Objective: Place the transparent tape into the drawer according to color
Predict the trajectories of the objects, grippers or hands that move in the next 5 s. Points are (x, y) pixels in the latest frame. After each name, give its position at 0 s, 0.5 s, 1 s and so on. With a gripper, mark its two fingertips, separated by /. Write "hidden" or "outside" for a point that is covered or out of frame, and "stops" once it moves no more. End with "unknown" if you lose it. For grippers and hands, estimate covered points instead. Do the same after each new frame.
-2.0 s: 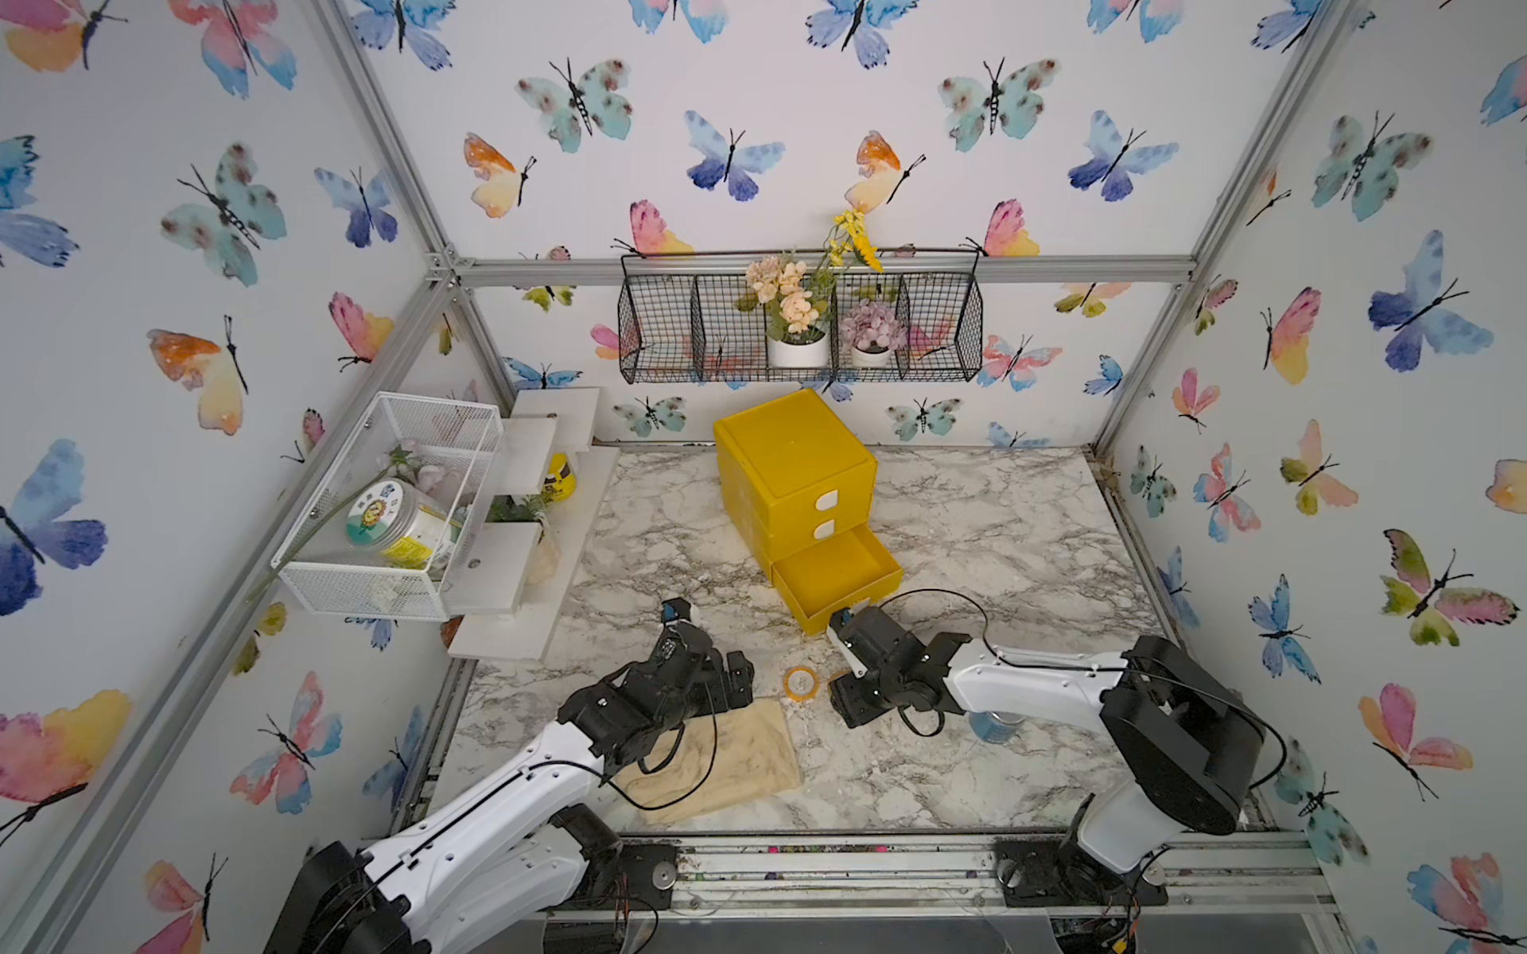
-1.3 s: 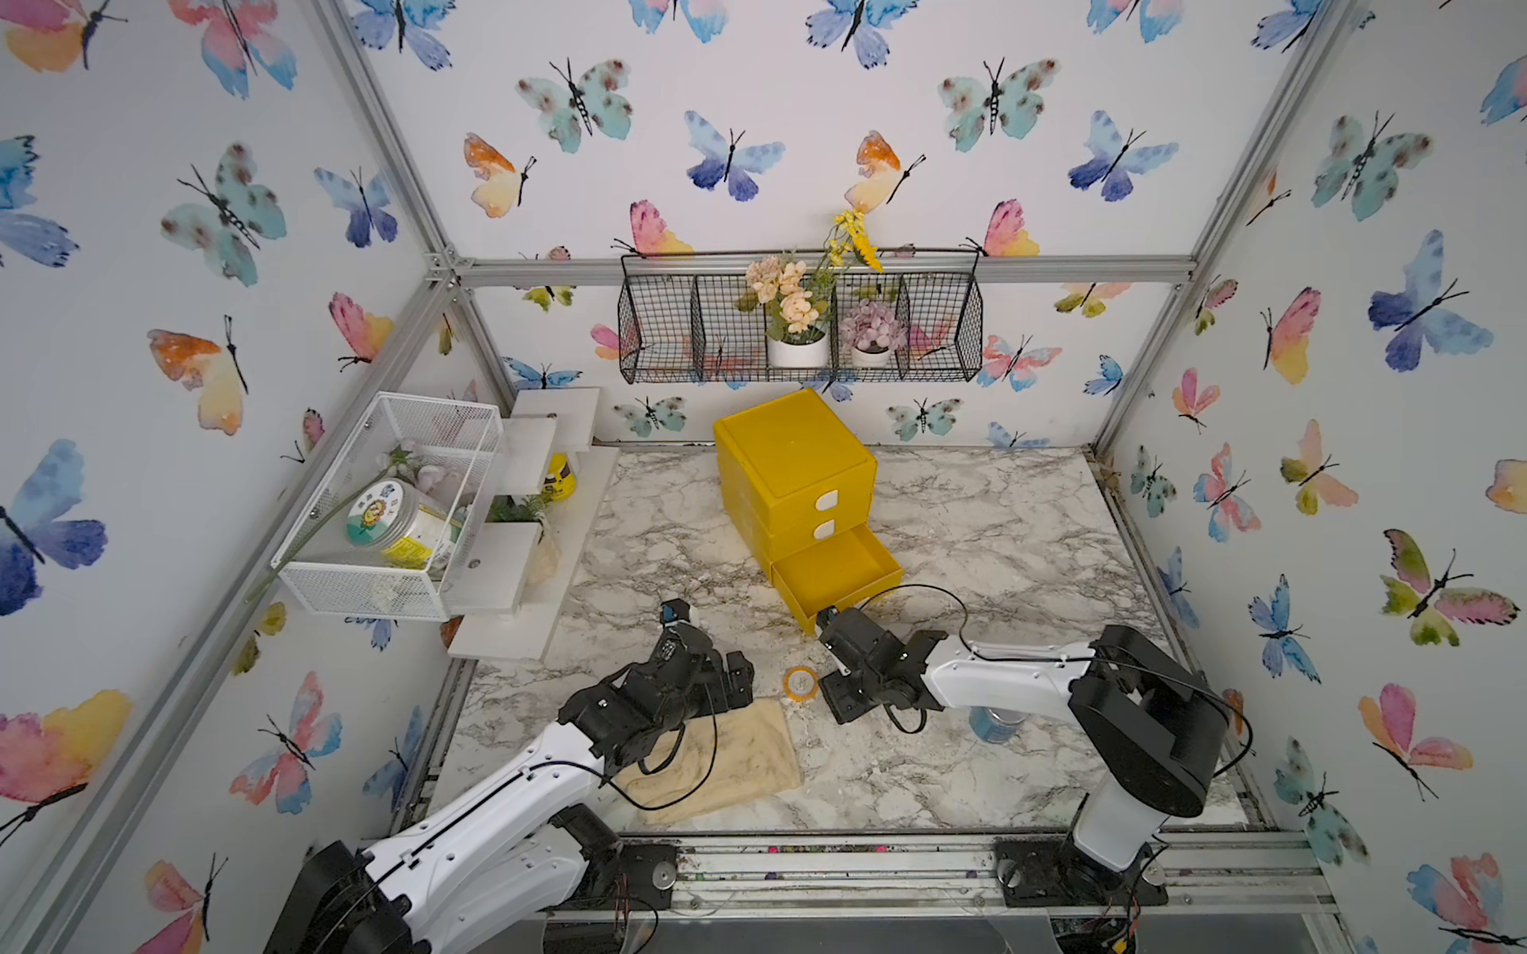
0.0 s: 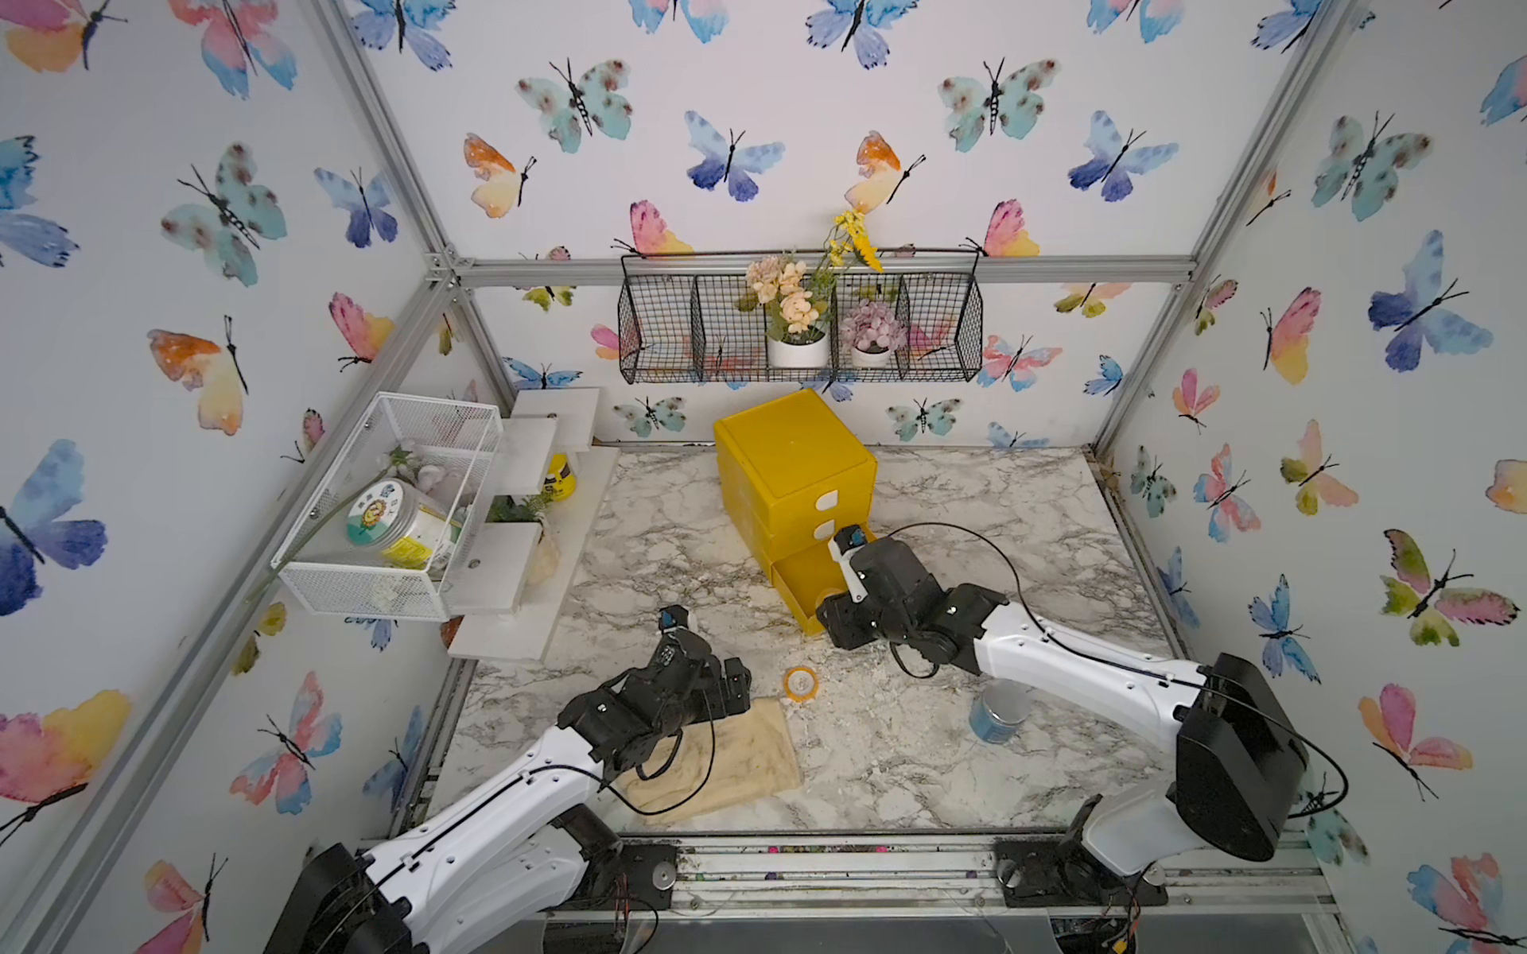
robot's left gripper: (690, 688)/(749, 677) (689, 690)/(749, 681) (698, 691)/(756, 683) (738, 680)/(797, 684) (777, 679)/(831, 696) (777, 681)/(823, 698) (784, 682)/(817, 694) (784, 674)/(816, 685) (808, 575)/(842, 582) (812, 573)/(844, 579) (798, 571)/(841, 577)
robot's right gripper: (820, 609)/(848, 599) (833, 571)/(861, 566) (826, 561)/(860, 556) (855, 591)/(887, 587) (877, 616)/(909, 613) (881, 613)/(914, 610) (884, 610)/(917, 607) (886, 609)/(920, 606) stops

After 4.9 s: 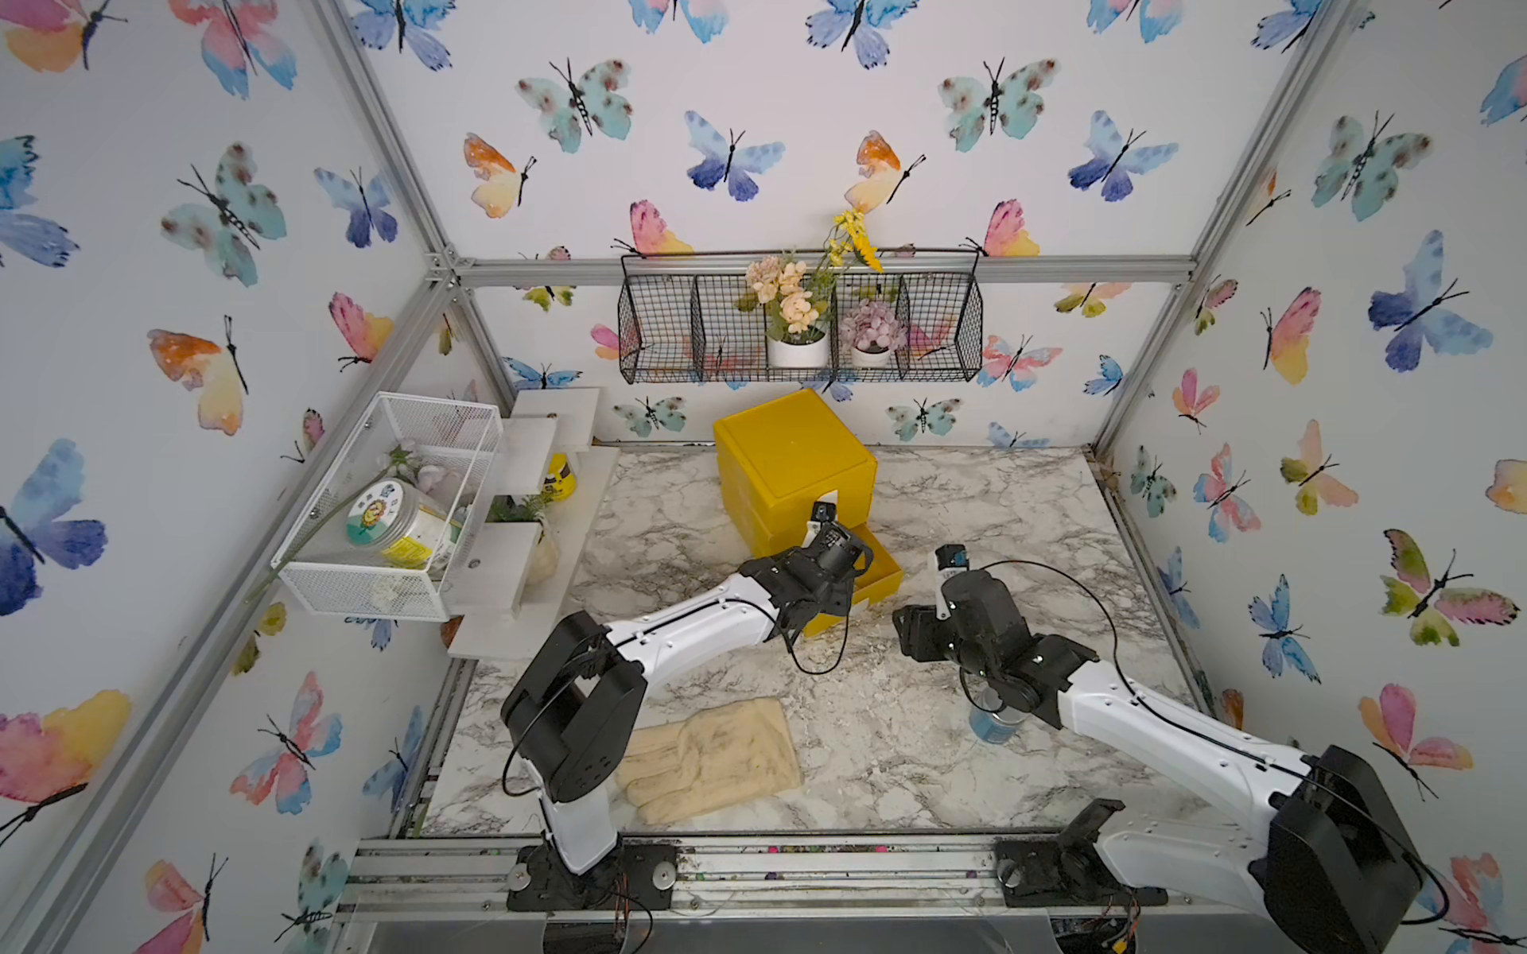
yellow plastic drawer: (835, 577) (835, 577) (835, 577) (835, 577) (835, 577) (824, 564) (816, 556) stops
robot's left gripper: (805, 575)/(842, 581) (765, 554)/(821, 555) (719, 517)/(782, 506) (730, 498)/(787, 488) (728, 496)/(783, 487) (729, 495)/(783, 486) (730, 495)/(783, 485) (732, 497)/(785, 486) (733, 498)/(786, 486) (708, 523)/(769, 511) (664, 586)/(728, 576)
robot's right gripper: (895, 613)/(929, 611) (895, 620)/(929, 618) (891, 624)/(925, 623) (877, 629)/(908, 628) (858, 608)/(886, 608) (833, 573)/(858, 574) (815, 555)/(837, 558) (810, 554)/(830, 559) (807, 552)/(827, 559) (834, 552)/(861, 559) (892, 569)/(931, 577)

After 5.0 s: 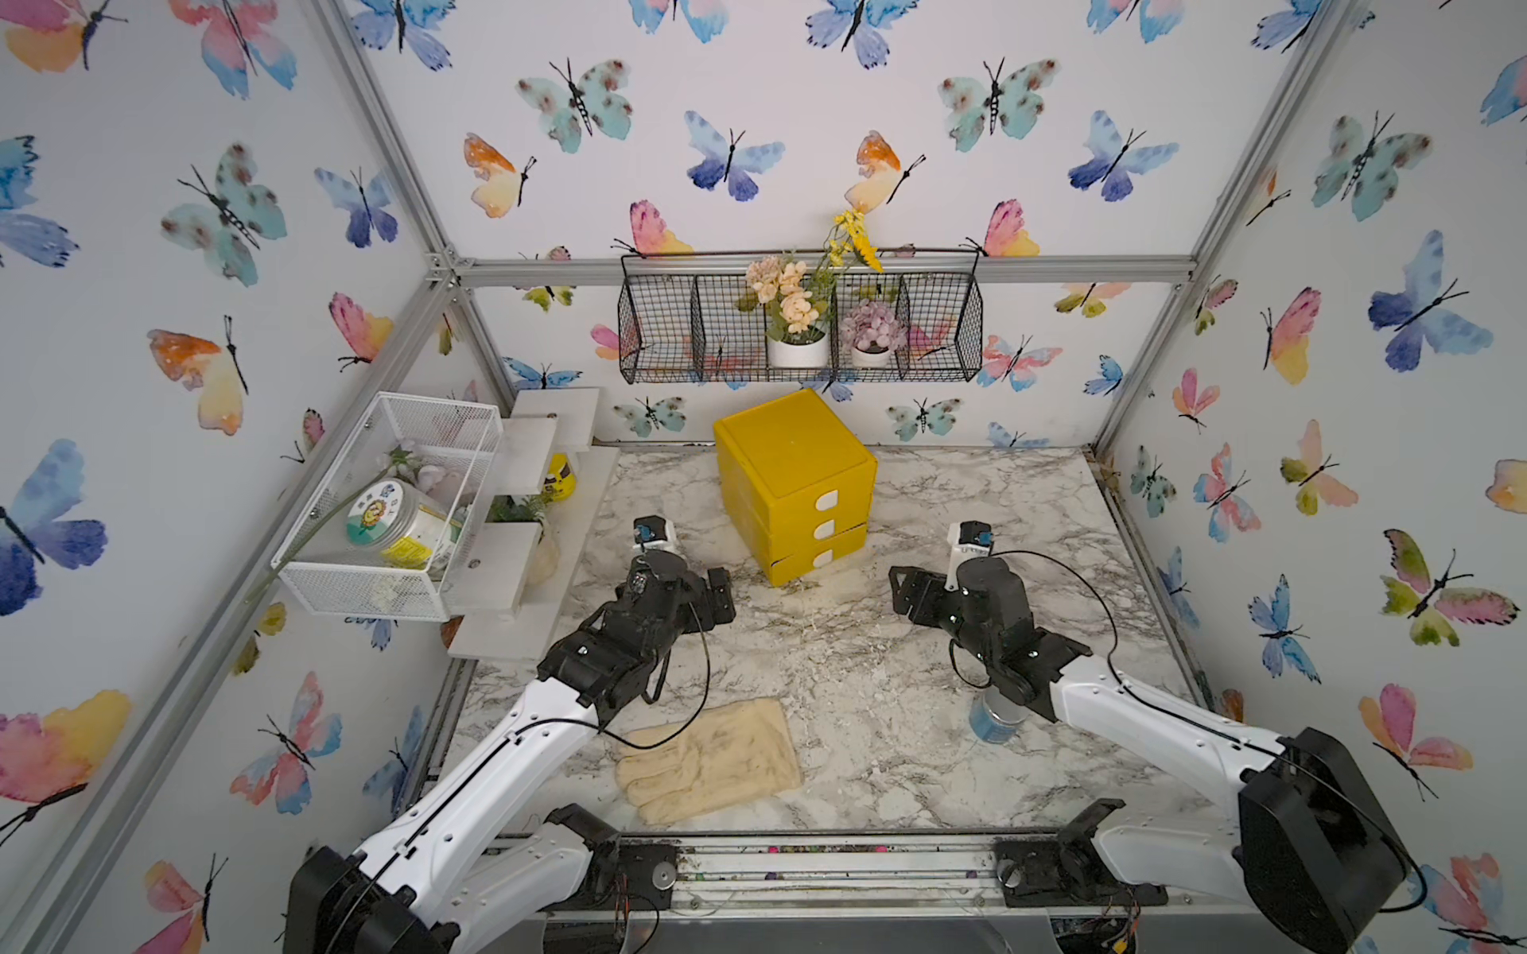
robot's left gripper: (664, 586)/(728, 576) (629, 556)/(696, 550) (577, 599)/(640, 590) (594, 589)/(656, 587) (576, 596)/(639, 586) stops
robot's right gripper: (892, 569)/(931, 577) (913, 568)/(968, 580) (934, 561)/(991, 577) (942, 548)/(1000, 567) (937, 546)/(1000, 557) (1008, 567)/(1072, 578) (999, 576)/(1059, 582) stops

